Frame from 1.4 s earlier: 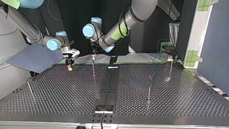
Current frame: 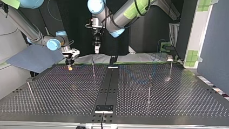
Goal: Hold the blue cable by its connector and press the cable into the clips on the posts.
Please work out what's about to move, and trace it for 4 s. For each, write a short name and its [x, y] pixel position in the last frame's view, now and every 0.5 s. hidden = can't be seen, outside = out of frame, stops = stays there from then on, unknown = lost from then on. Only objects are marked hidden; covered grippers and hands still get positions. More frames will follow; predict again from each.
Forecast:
blue cable: [128, 73] [128, 73] [126, 73] [123, 74] [121, 73] stops
robot's left gripper: [97, 52] [100, 48] [106, 44] [112, 37] [118, 30] [120, 28] stops
robot's right gripper: [72, 67] [72, 67] [70, 68] [60, 73] [55, 75] stops

